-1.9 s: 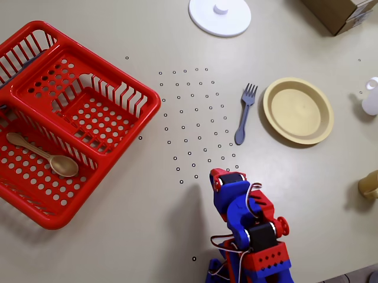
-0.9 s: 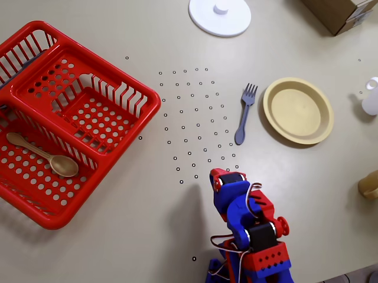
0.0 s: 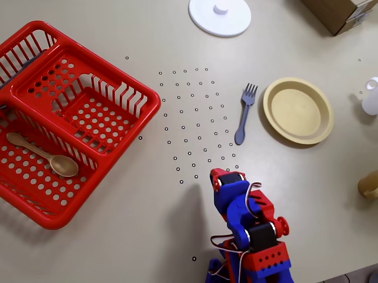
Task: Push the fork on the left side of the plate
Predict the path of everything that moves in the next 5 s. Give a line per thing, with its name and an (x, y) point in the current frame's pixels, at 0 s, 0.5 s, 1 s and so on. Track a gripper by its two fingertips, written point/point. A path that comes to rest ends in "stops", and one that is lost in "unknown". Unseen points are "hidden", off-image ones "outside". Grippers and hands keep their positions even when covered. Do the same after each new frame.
grey-blue plastic fork: (245, 113) (245, 113) (245, 113) (245, 113) (245, 113) (247, 114) (249, 114) (252, 115) (256, 115) stops
red and blue gripper: (211, 175)/(213, 171) (210, 157)/(213, 154) (216, 146)/(218, 143) (221, 136)/(224, 133) (227, 126)/(230, 124) (234, 125)/(237, 122) (242, 123)/(245, 121) (248, 122)/(251, 120) (252, 121)/(255, 119) (246, 108)/(249, 106) (240, 103)/(243, 101)

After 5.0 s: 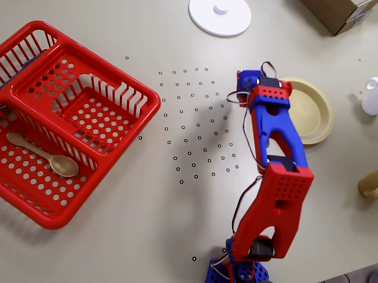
red and blue gripper: (240, 103)/(243, 101) (244, 106)/(247, 104) (248, 109)/(251, 106) (249, 106)/(252, 103) (248, 101)/(251, 98) (248, 97)/(251, 94) (233, 72)/(236, 68) (226, 76)/(230, 72) (221, 95)/(225, 91) (217, 136)/(220, 133) (210, 154)/(213, 151)

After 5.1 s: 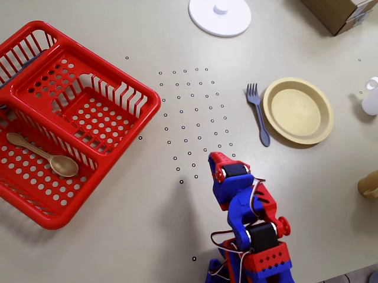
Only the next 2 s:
red and blue gripper: (209, 156)/(212, 153) (210, 156)/(213, 153) (211, 166)/(214, 163) (211, 174)/(214, 170) (211, 174)/(214, 170)

